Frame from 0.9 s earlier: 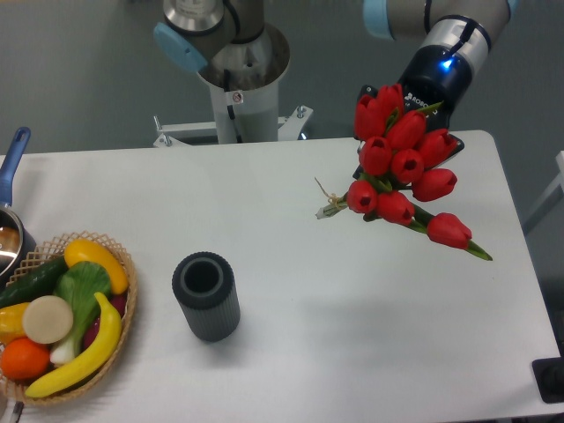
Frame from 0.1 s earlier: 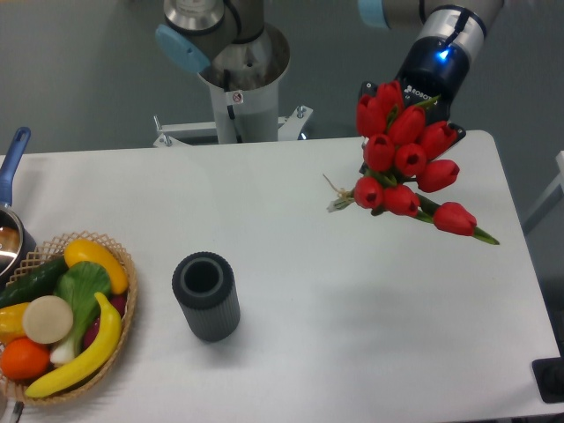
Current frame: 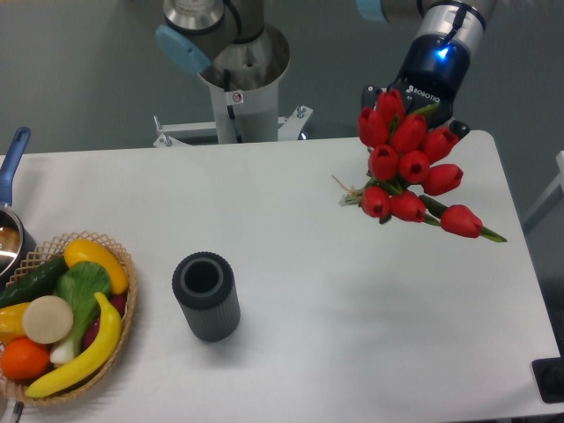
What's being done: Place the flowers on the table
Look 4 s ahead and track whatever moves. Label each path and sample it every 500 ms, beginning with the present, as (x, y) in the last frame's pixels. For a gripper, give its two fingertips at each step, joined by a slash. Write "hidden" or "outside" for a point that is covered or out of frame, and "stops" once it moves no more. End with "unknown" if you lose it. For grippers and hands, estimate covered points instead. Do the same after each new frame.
bouquet of red tulips: (411, 171) (420, 183) (408, 204) (386, 226) (367, 246) (350, 263) (343, 272) stops
gripper: (399, 180)/(370, 168) (416, 183)/(388, 177) (412, 195)/(386, 191) (398, 209)/(375, 205) (383, 228)/(363, 221) (366, 248)/(348, 240) (368, 256)/(335, 240) (395, 254)/(350, 236) (428, 209)/(380, 192)

